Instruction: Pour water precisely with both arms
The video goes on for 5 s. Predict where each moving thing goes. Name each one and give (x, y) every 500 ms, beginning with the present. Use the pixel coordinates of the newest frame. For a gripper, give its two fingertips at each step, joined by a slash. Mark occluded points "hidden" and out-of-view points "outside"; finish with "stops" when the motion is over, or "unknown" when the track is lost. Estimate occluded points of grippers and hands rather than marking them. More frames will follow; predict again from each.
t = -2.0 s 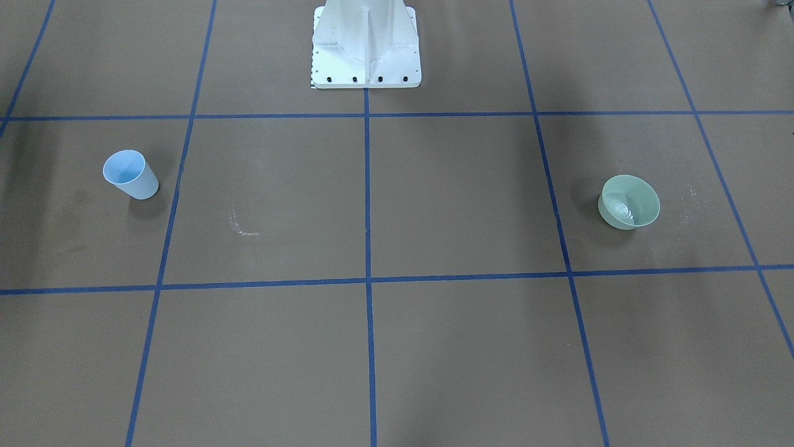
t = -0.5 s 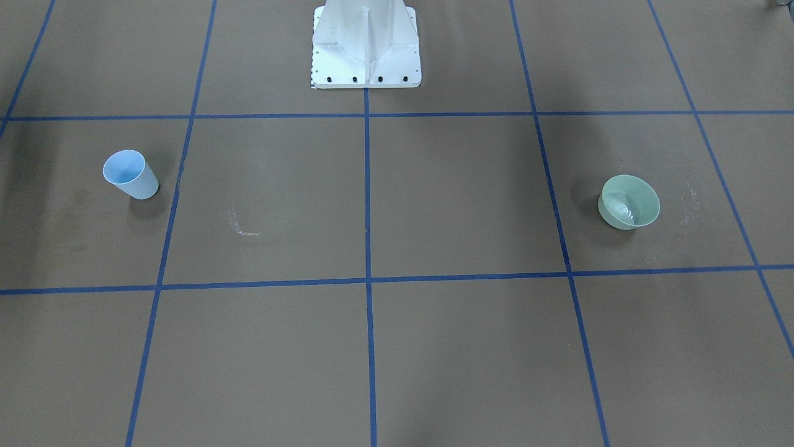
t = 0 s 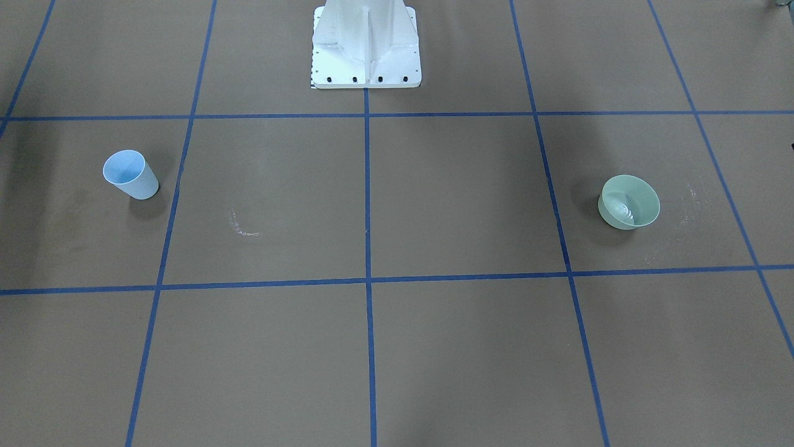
pale green bowl: (629, 202) (629, 202) (629, 202) (628, 202) (625, 200) (622, 198) (611, 193) (575, 181) (538, 172) (481, 193) (423, 214)
robot's left gripper: outside/(793, 152) (750, 181)/(706, 182) (700, 195)/(660, 198) (680, 196)/(642, 198) (670, 196)/(632, 197) (657, 200)/(636, 200) (639, 194)/(638, 194) (643, 181)/(642, 181) (556, 166)/(554, 166) (423, 178)/(422, 179) (395, 212)/(394, 212)

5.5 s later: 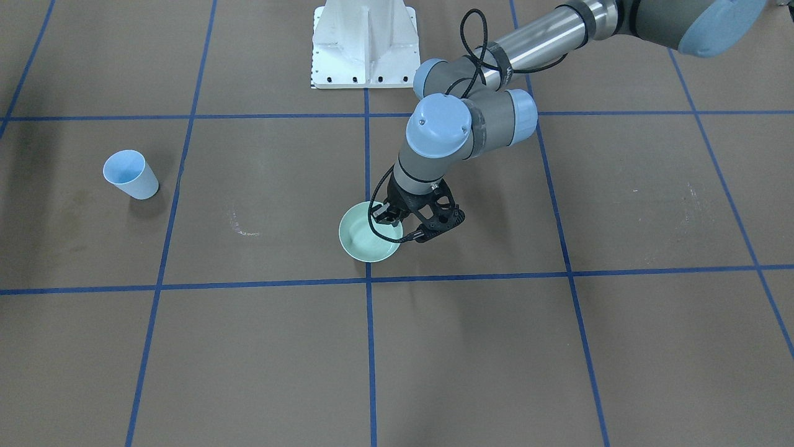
robot's left gripper: (396, 222)/(393, 223) (404, 220)/(381, 229) (422, 212)/(381, 228) (437, 205)/(396, 221) (449, 202)/(409, 218) (459, 204)/(420, 220) (468, 207)/(429, 223) stops
robot's right gripper: outside outside outside outside (37, 124)/outside (102, 116)/(47, 106) (149, 109)/(97, 98) (166, 108)/(118, 99) (173, 126)/(130, 120) (167, 144)/(125, 140) (158, 153)/(114, 148)

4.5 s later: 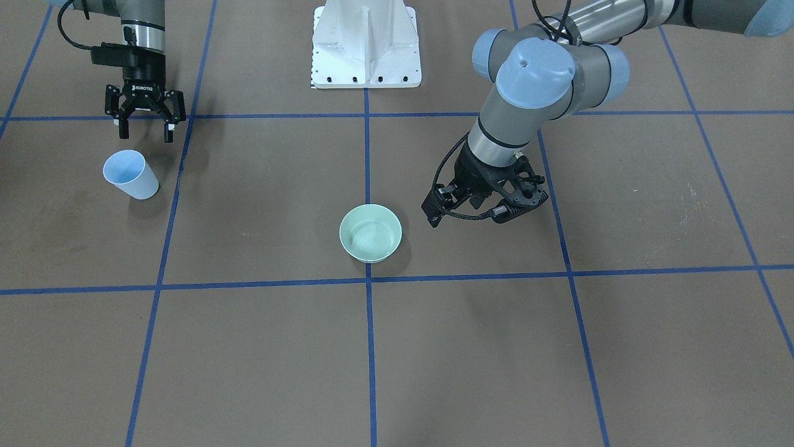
light blue cup: (130, 175) (130, 175) (130, 175) (130, 175) (130, 175) (127, 178) (123, 183) (117, 190) (107, 204) (138, 208) (204, 205)
robot's left gripper: (472, 207)/(433, 222) (472, 207)/(434, 223) (473, 208)/(435, 224) (474, 209)/(436, 225) (475, 209)/(436, 225) (475, 210)/(437, 226) (475, 210)/(437, 226) (475, 209)/(437, 226) (476, 208)/(436, 222) (507, 215)/(464, 223) (565, 226)/(520, 231)
robot's right gripper: (167, 144)/(125, 140) (158, 153)/(114, 148) (150, 161)/(106, 155) (151, 168)/(106, 161) (159, 177)/(114, 171) (152, 188)/(107, 183) (144, 194)/(100, 190) (138, 206)/(101, 204) (124, 222)/(83, 223) (190, 232)/(147, 246) (252, 222)/(213, 244)

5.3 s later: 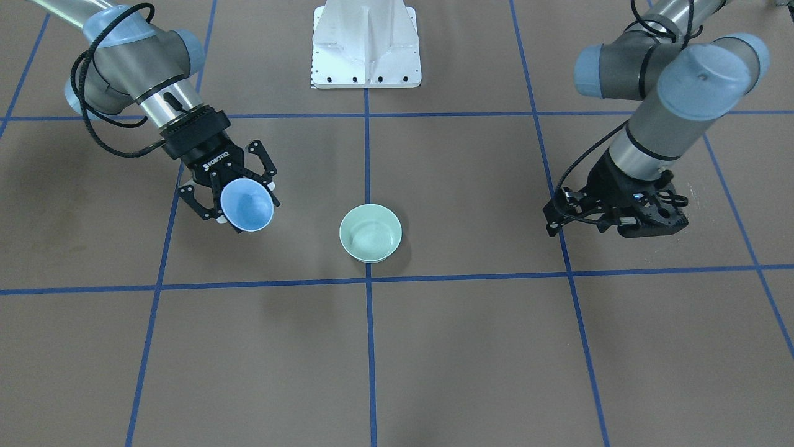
light blue cup: (246, 204) (278, 196) (309, 188) (335, 184) (345, 188) (354, 192) (359, 192) (360, 192) (356, 192) (357, 195) (362, 199)
robot's left gripper: (600, 229)/(554, 232) (656, 238)/(608, 237) (684, 251)/(635, 249) (688, 252)/(639, 250) (692, 252)/(643, 251) (695, 253)/(645, 251) stops
robot's right gripper: (279, 207)/(245, 230) (329, 187)/(300, 211) (342, 182)/(316, 204) (347, 178)/(321, 199) (356, 182)/(331, 201) (358, 182)/(332, 200) (366, 183)/(340, 201) (365, 186)/(339, 202) (360, 186)/(334, 203) (364, 186)/(339, 202) (368, 193)/(342, 211)

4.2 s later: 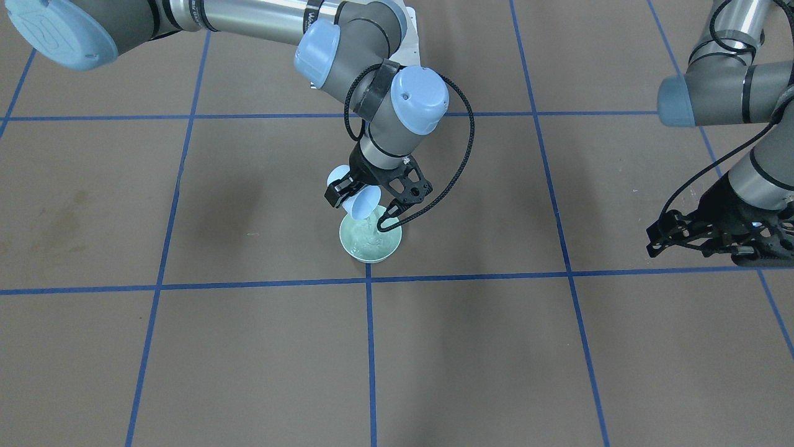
light blue cup: (355, 192) (359, 197) (358, 201) (299, 195) (220, 192) (116, 190) (12, 189) (7, 198) (2, 207) stops
robot's left gripper: (701, 253)/(651, 252) (700, 253)/(650, 252) (699, 252)/(649, 252) (699, 252)/(649, 251) (699, 252)/(649, 251) (696, 249)/(646, 249) (692, 245)/(643, 246) stops
robot's right gripper: (361, 187)/(336, 203) (370, 186)/(344, 204) (362, 194)/(334, 213) (336, 196)/(300, 212) (251, 200)/(209, 203) (104, 197)/(64, 186) (21, 212)/outside outside (5, 227)/outside (13, 225)/outside (12, 225)/outside

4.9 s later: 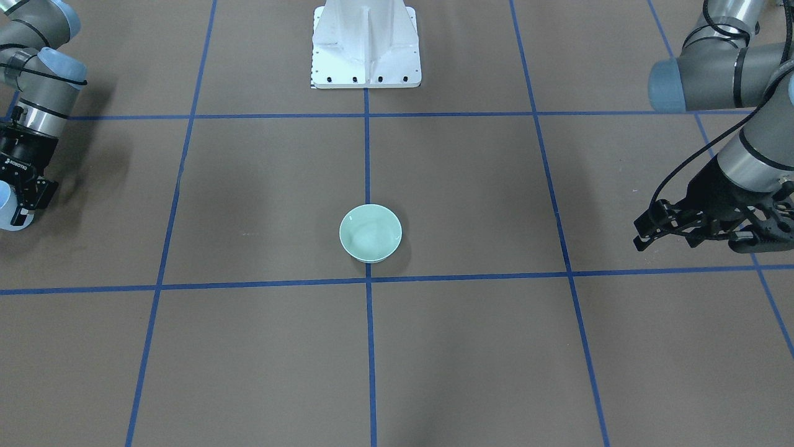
robot's left gripper: (686, 244)/(638, 246) (686, 244)/(638, 246) (686, 243)/(638, 246) (687, 243)/(638, 245) (686, 243)/(638, 245) (630, 240)/(583, 244) (521, 222)/(476, 228) (441, 217)/(396, 224) (423, 221)/(381, 227) (418, 232)/(379, 238) (394, 236)/(388, 237)
robot's right gripper: (12, 225)/outside (16, 223)/outside (13, 216)/outside (19, 208)/outside (11, 191)/outside outside outside outside outside stops

